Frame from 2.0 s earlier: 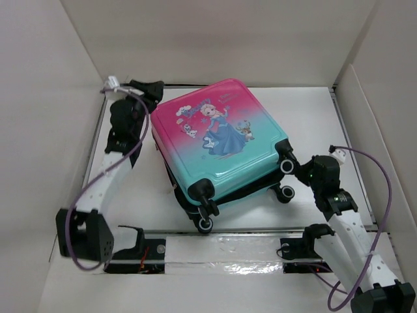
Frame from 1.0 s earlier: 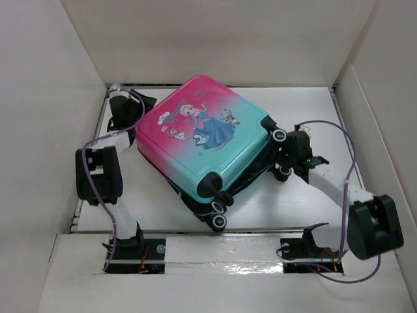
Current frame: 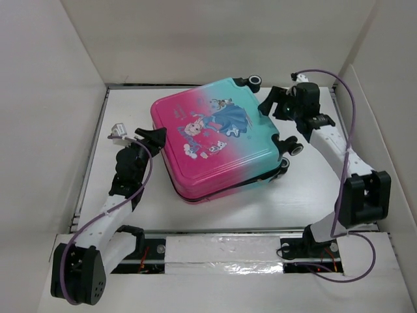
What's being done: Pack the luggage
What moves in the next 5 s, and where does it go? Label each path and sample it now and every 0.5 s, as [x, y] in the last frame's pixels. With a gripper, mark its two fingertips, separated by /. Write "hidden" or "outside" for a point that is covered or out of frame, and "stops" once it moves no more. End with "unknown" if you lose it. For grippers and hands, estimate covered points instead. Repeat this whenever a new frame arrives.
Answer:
pink and teal suitcase: [217, 140] [220, 138] [220, 138] [220, 138] [216, 135] [212, 139] [207, 134] stops
robot's left gripper: [157, 135]/[165, 128] [155, 120]/[164, 111] [145, 77]/[154, 67] [161, 92]/[169, 85] [175, 105]/[180, 100] [159, 129]/[160, 122] [148, 114]/[151, 101] [147, 92]/[148, 91] [247, 178]/[249, 179] [203, 197]/[210, 198] [187, 187]/[197, 183]
robot's right gripper: [259, 107]/[274, 110] [290, 139]/[290, 139] [286, 164]/[286, 164] [273, 175]/[273, 175] [272, 170]/[272, 170] [276, 145]/[276, 145] [269, 121]/[280, 125] [278, 139]/[278, 139] [259, 173]/[259, 173] [248, 182]/[252, 179] [245, 179]/[249, 177]

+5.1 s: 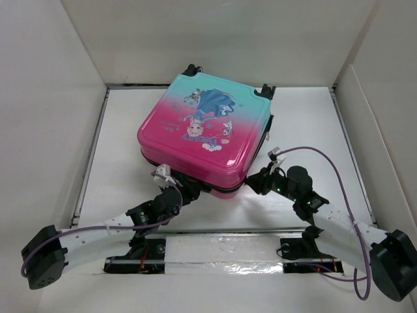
pink and teal suitcase: [207, 132] [209, 130] [212, 126] [215, 122] [215, 122] [215, 125] [216, 125] [233, 128] [238, 139] [239, 142] [234, 138]
robot's left gripper: [189, 187]/[200, 183] [201, 185]/[210, 184] [211, 179]/[220, 179] [217, 177]/[226, 176] [159, 143]/[172, 135] [125, 128]/[130, 113] [150, 133]/[154, 120] [170, 146]/[177, 136] [170, 152]/[179, 144] [169, 154]/[178, 147] [168, 155]/[178, 150]
robot's right gripper: [244, 179]/[247, 177] [245, 175]/[245, 175] [242, 186]/[242, 186] [229, 184]/[229, 184] [222, 181]/[222, 181] [226, 187]/[226, 187] [219, 185]/[219, 185] [183, 181]/[183, 181] [185, 198]/[191, 191] [287, 124]/[287, 124] [295, 128]/[295, 128]

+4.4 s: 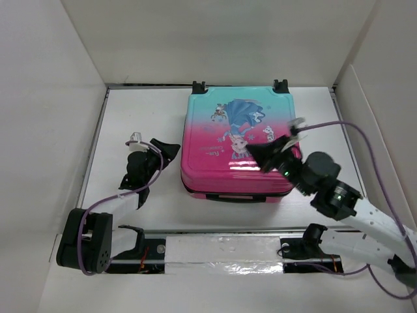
pink and teal suitcase: [240, 143] [236, 139] [231, 135] [226, 137] [228, 131] stops
robot's left gripper: [170, 153]/[178, 145] [168, 153]/[178, 148] [170, 161]/[181, 157] [197, 179]/[210, 179] [189, 161]/[204, 159] [161, 141]/[177, 132] [141, 136]/[155, 119] [154, 137]/[164, 121] [158, 135]/[165, 119] [150, 125]/[155, 116] [149, 121]/[152, 113]
robot's right gripper: [245, 144]/[245, 144] [303, 132]/[303, 132] [273, 108]/[273, 108] [250, 85]/[261, 87] [244, 78]/[256, 79] [265, 155]/[265, 155] [262, 179]/[275, 173] [260, 182]/[273, 176] [259, 182]/[272, 176] [258, 184]/[271, 177] [257, 185]/[270, 178]

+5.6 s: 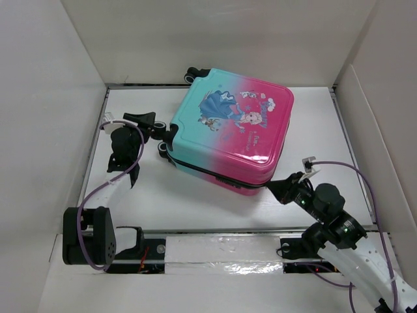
pink and teal suitcase: [228, 131] [228, 131] [228, 131] [226, 130] [225, 128] [224, 128] [224, 128] [222, 127] [219, 126] [218, 124] [220, 121]
robot's left gripper: [148, 124]/[153, 113] [140, 109]/[143, 105] [210, 158]/[212, 159] [214, 190]/[215, 191] [225, 189]/[227, 190] [230, 185]/[235, 188] [232, 182]/[237, 185] [231, 180]/[236, 183] [231, 181]/[235, 183] [233, 176]/[237, 178] [241, 175]/[246, 177]
robot's right gripper: [265, 182]/[266, 182] [276, 183]/[276, 183] [266, 184]/[273, 186] [263, 182]/[269, 182] [264, 179]/[264, 179] [263, 179]/[263, 179] [265, 177]/[270, 177] [255, 177]/[261, 175] [251, 180]/[254, 178] [245, 185]/[245, 185] [239, 186]/[239, 186]

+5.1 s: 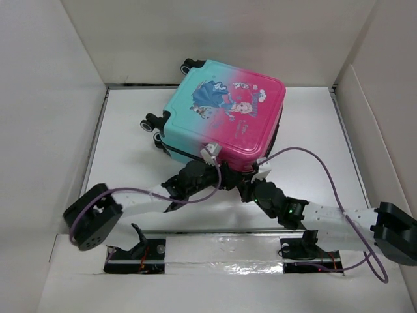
pink and teal suitcase: [220, 121] [220, 122] [220, 122] [220, 122] [221, 122] [217, 123] [227, 123] [246, 122] [260, 123] [271, 126] [271, 129]
robot's left gripper: [232, 172]/[242, 175] [145, 130]/[160, 116] [137, 129]/[149, 111] [146, 126]/[155, 110] [153, 120]/[159, 108] [151, 125]/[157, 114] [154, 142]/[161, 134] [209, 151]/[218, 147] [224, 147]/[234, 144] [213, 145]/[225, 141] [175, 96]/[188, 91]
robot's right gripper: [234, 184]/[234, 184] [232, 186]/[232, 186] [235, 186]/[235, 186] [234, 187]/[234, 187] [234, 187]/[234, 187] [234, 186]/[234, 186] [226, 179]/[226, 179] [251, 173]/[251, 173] [235, 183]/[235, 183] [225, 178]/[225, 178] [238, 192]/[238, 192]

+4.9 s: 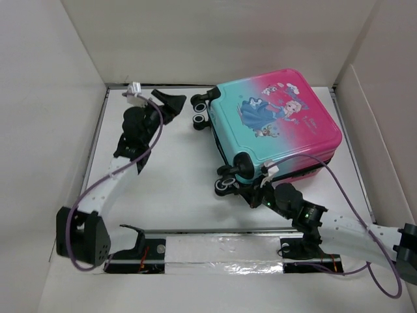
pink and teal suitcase: [271, 129] [272, 130] [274, 133] [276, 134] [276, 134] [276, 134] [261, 127] [225, 111] [232, 112] [238, 114] [233, 115]
robot's left gripper: [174, 105]/[185, 97] [177, 98]/[198, 104] [186, 106]/[204, 117] [197, 117]/[212, 130] [198, 119]/[210, 128] [200, 120]/[208, 126] [185, 128]/[195, 131] [184, 146]/[195, 146] [205, 148]/[213, 147] [204, 147]/[212, 144] [215, 156]/[220, 152]
robot's right gripper: [236, 190]/[236, 190] [241, 195]/[241, 195] [253, 200]/[253, 200] [257, 199]/[257, 199] [257, 199]/[257, 199] [257, 199]/[257, 199] [255, 185]/[255, 185] [256, 157]/[256, 157] [221, 158]/[221, 158] [189, 158]/[189, 158] [187, 182]/[192, 178]

